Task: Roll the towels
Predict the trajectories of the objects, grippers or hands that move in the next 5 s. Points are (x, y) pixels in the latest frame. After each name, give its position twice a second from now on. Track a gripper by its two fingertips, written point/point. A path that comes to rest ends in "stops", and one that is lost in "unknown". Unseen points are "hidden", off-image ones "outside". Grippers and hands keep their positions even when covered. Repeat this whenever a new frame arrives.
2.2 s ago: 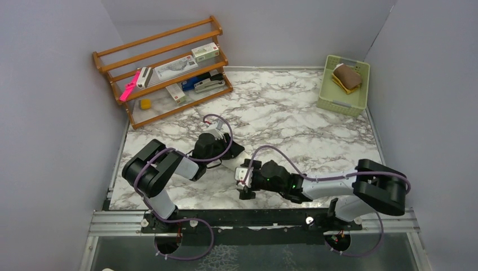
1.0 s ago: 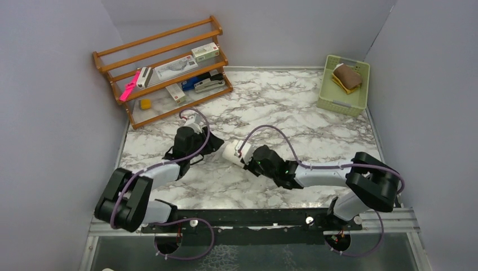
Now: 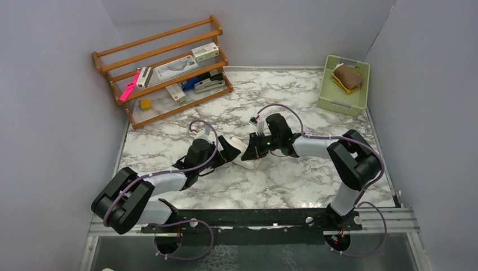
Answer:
white rolled towel: (244, 153) (247, 156) (250, 155) (248, 148) (249, 150) (256, 151) (257, 149) (255, 140) (254, 134) (248, 132) (244, 134)
robot's left gripper: (225, 157)/(240, 151) (234, 151)/(243, 144) (238, 147)/(241, 146) (242, 134)/(245, 136) (247, 138)/(248, 142) (255, 139)/(255, 143) (257, 137)/(257, 142) (253, 126)/(254, 130) (251, 123)/(254, 126) (242, 122)/(247, 124) (235, 122)/(239, 124)
robot's right gripper: (242, 159)/(242, 159) (242, 162)/(242, 162) (244, 162)/(251, 154) (265, 143)/(270, 127) (271, 147)/(267, 132) (262, 164)/(254, 142) (266, 171)/(254, 147) (255, 157)/(249, 136) (241, 147)/(242, 130) (236, 145)/(240, 132) (233, 138)/(234, 134)

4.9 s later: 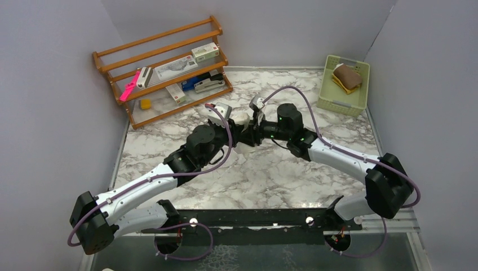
white rolled towel: (244, 135) (241, 129) (307, 98) (337, 85) (343, 83) (344, 74) (341, 81) (339, 77) (338, 80) (339, 80) (339, 84)
robot's left gripper: (237, 122)/(241, 124) (214, 117)/(233, 118) (183, 106)/(208, 102) (197, 111)/(220, 112) (200, 115)/(222, 116) (199, 116)/(221, 117) (199, 117)/(220, 117) stops
robot's right gripper: (234, 138)/(236, 134) (236, 133)/(238, 130) (306, 90)/(309, 92) (333, 85)/(331, 90) (351, 86)/(348, 90) (352, 76)/(350, 80) (348, 84)/(347, 88) (345, 82)/(344, 86) (346, 83)/(345, 87) (347, 78)/(347, 82) (346, 74)/(345, 92)

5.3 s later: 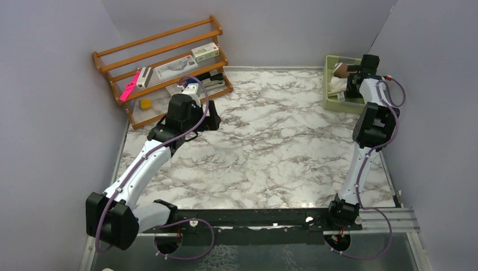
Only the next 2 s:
robot's left gripper: (199, 119)/(220, 119) (199, 118)/(219, 118) (193, 112)/(215, 115) (192, 114)/(214, 118) (188, 112)/(211, 116)
robot's right gripper: (347, 73)/(346, 93) (346, 79)/(345, 100) (334, 82)/(339, 95) (258, 126)/(274, 118) (261, 131)/(278, 125)

